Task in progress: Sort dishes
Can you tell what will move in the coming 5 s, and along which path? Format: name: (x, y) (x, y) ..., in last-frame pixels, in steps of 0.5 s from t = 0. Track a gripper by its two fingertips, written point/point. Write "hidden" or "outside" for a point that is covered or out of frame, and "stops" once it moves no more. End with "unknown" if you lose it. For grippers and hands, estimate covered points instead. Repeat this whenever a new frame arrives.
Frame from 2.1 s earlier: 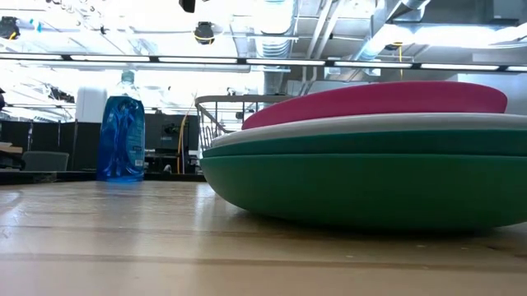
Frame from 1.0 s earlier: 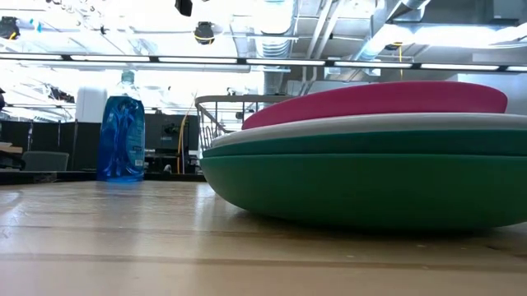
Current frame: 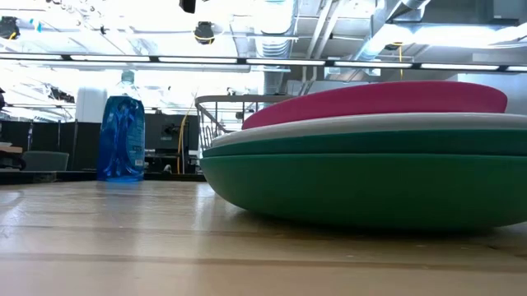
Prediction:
orange plate: hidden hidden hidden hidden hidden hidden hidden hidden (319, 11) (305, 27) (302, 35)
left gripper: outside outside outside outside outside outside outside outside (284, 16)/(286, 10) (268, 28)/(270, 23) (264, 33)/(267, 29)

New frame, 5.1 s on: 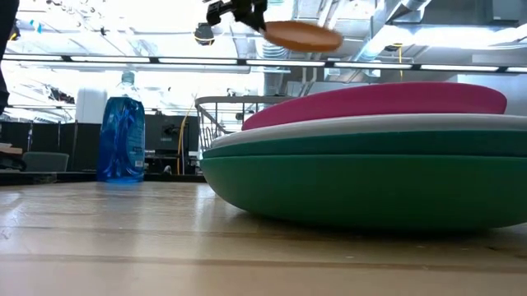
orange plate: (301, 36) (314, 30) (313, 34) (308, 17) (302, 0) hidden (277, 0) (282, 0) (290, 0) (294, 0) (303, 6)
left gripper: (263, 35)/(267, 30) (274, 34)/(278, 28) (269, 34)/(273, 26) (280, 25)/(282, 18) (291, 17)/(290, 11) outside (263, 27)/(265, 20) (263, 30)/(266, 23) (265, 34)/(268, 27) (264, 39)/(268, 31) (264, 44)/(273, 25)

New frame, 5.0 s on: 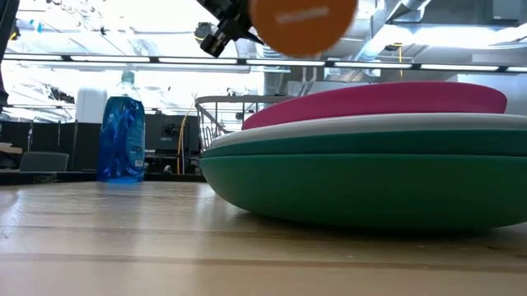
orange plate: (303, 6) (323, 9) (304, 12) (284, 15) (275, 40) (276, 71) (279, 87) (281, 97) (284, 107) (287, 116) (289, 120)
left gripper: (264, 44)/(273, 25) (281, 18)/(288, 0) (257, 23)/(264, 7) (233, 28)/(240, 14) (209, 38)/(218, 27) (198, 51)/(206, 42) (201, 59)/(210, 51) (210, 65)/(219, 57) (218, 70)/(228, 62) (224, 70)/(234, 62) (242, 79)/(251, 71)
right gripper: outside outside outside outside (278, 16)/(282, 24) (279, 33)/(283, 40) (282, 51)/(287, 58) (288, 63)/(292, 70) (293, 75)/(296, 82) (295, 86)/(299, 92) (296, 90)/(300, 95)

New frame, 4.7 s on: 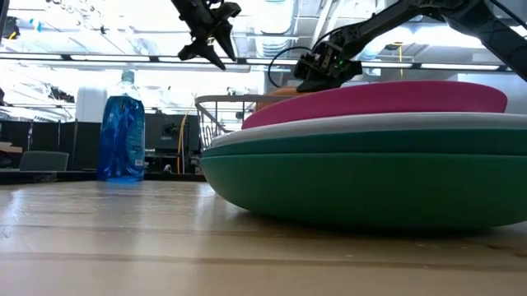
orange plate: (289, 120) (289, 120) (289, 120) (289, 120) (289, 120) (289, 120) (286, 120) (277, 124) (266, 128) (259, 130) (267, 125)
left gripper: (226, 70)/(236, 62) (252, 84)/(261, 77) (269, 93)/(276, 86) (269, 92)/(274, 86) (268, 94)/(271, 90) (268, 96)/(270, 94) (266, 105)/(265, 100) (265, 107)/(264, 102) (266, 107)/(264, 103) (268, 107)/(266, 102) (276, 101)/(274, 97)
right gripper: (296, 90)/(300, 95) (296, 90)/(300, 95) (296, 90)/(300, 95) (296, 90)/(300, 95) (296, 90)/(300, 95) (296, 90)/(300, 95) (294, 89)/(298, 95) (292, 85)/(304, 92) (291, 79)/(312, 88) (291, 71)/(320, 81) (295, 53)/(325, 65)

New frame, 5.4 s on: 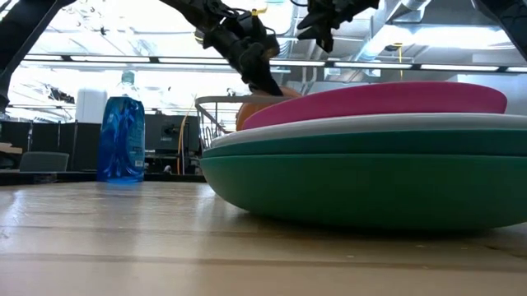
left gripper: (282, 96)/(280, 94) (285, 91)/(282, 89) (292, 105)/(287, 104) (278, 114)/(268, 115) (271, 125)/(259, 123) (267, 130)/(255, 127) (269, 128)/(257, 125) (271, 125)/(259, 123) (272, 116)/(262, 116) (272, 101)/(264, 106) (272, 87)/(267, 96)
right gripper: (297, 38)/(329, 52) (296, 38)/(329, 52) (296, 38)/(329, 52) (306, 43)/(338, 56) (308, 43)/(339, 56) (309, 43)/(340, 57) (309, 42)/(340, 56) (309, 42)/(340, 56) (308, 41)/(340, 56) stops

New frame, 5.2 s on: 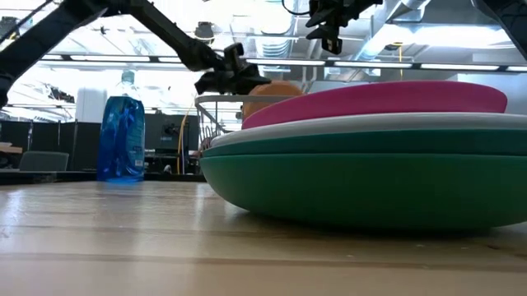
left gripper: (272, 81)/(268, 92) (277, 79)/(272, 90) (277, 79)/(272, 90) (277, 79)/(271, 90) (277, 80)/(270, 95) (277, 81)/(268, 99) (277, 82)/(263, 105) (277, 82)/(255, 113) (273, 91)/(248, 119) (269, 102)/(241, 123) (265, 110)/(236, 127)
right gripper: (306, 38)/(338, 54) (313, 54)/(342, 65) (305, 76)/(330, 80) (303, 84)/(325, 83) (303, 90)/(321, 88) (302, 96)/(318, 93) (301, 99)/(315, 96) (298, 99)/(313, 96) (294, 101)/(309, 97) (290, 103)/(304, 99) (287, 105)/(301, 100)

